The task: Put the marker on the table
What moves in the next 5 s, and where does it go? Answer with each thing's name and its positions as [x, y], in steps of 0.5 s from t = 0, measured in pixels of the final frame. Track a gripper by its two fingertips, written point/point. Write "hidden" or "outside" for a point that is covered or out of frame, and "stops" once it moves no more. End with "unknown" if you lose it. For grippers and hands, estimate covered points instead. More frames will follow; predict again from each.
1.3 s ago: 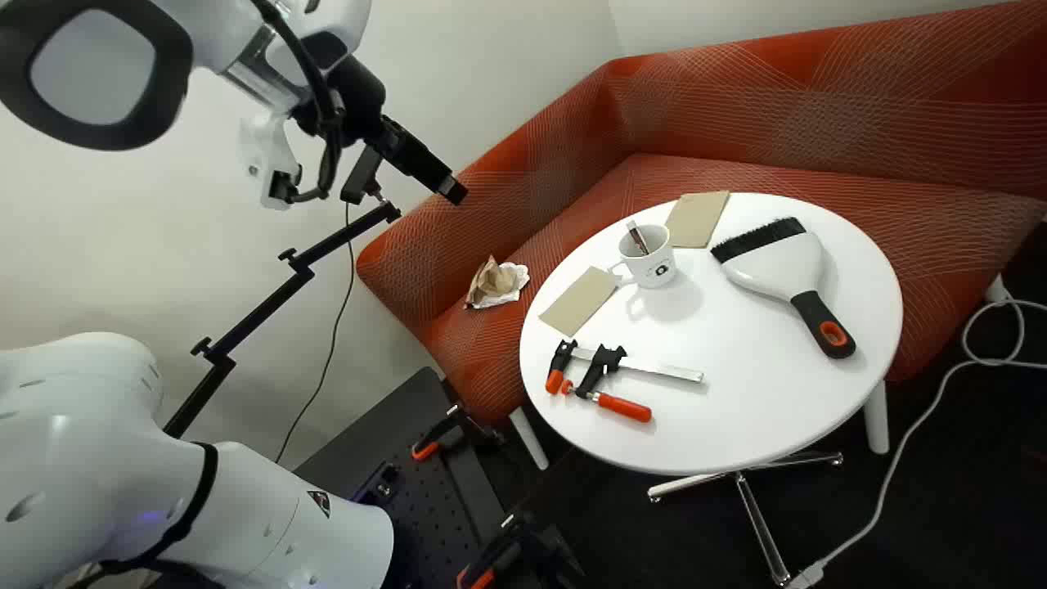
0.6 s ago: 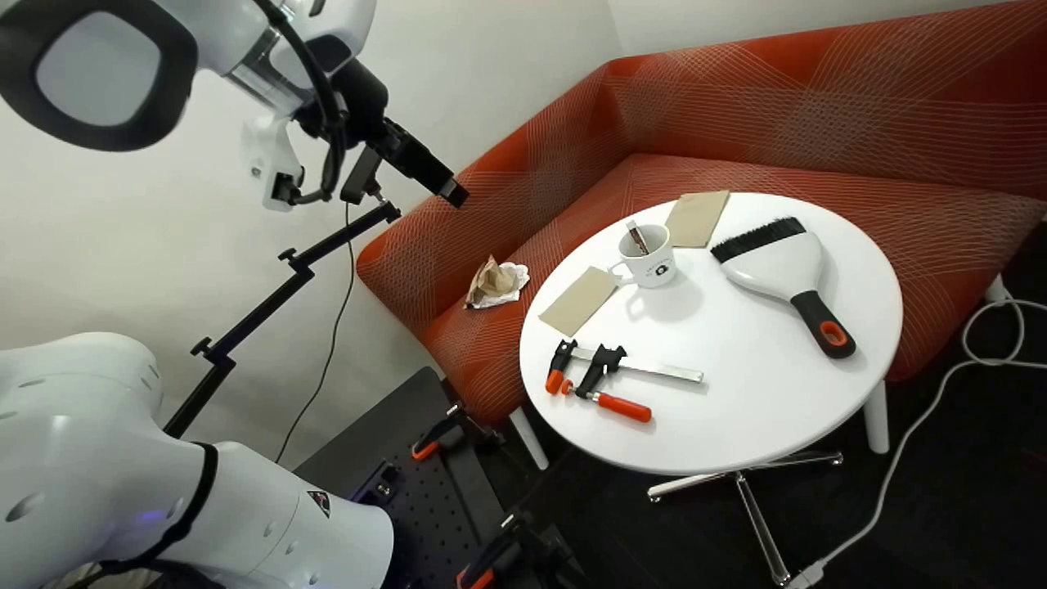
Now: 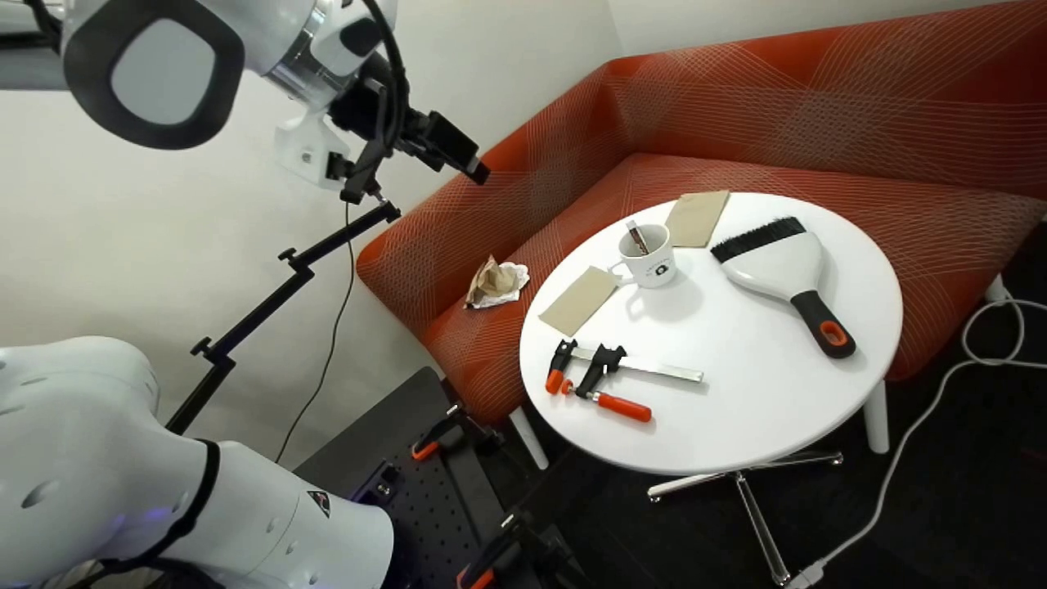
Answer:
gripper: [485, 176]/[445, 165] [535, 159]/[487, 169] [549, 160]/[502, 172] [557, 157]/[508, 173] [581, 150]/[531, 178] [598, 167]/[549, 197] [626, 196]/[577, 223] [622, 195]/[574, 222] [632, 205]/[587, 233] [647, 220]/[606, 248] [649, 231]/[629, 247]

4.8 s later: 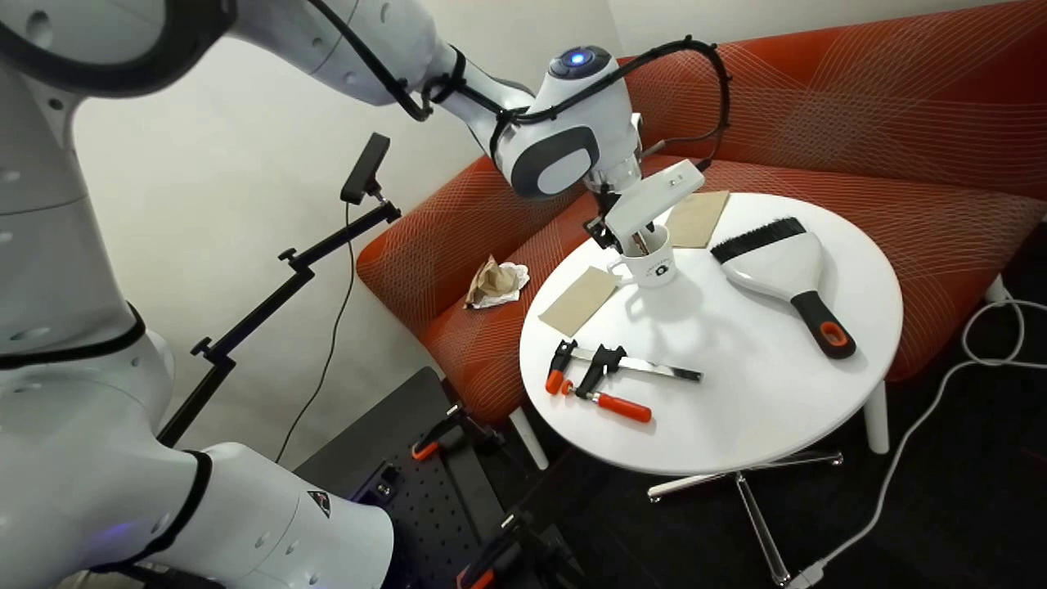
black-capped marker: [645, 249] [645, 249] [646, 249] [646, 243] [637, 218] [624, 206] [638, 245] [653, 277] [643, 299] [632, 313] [633, 322]
gripper: [650, 229]/[621, 250] [646, 234]/[637, 242] [650, 235]/[635, 247] [648, 238]/[641, 244] [639, 208]/[631, 214] [625, 193]/[615, 199] [643, 233]/[631, 239] [656, 266]/[646, 273] [640, 288]/[631, 295] [630, 298]/[619, 309] [641, 280]/[611, 312]

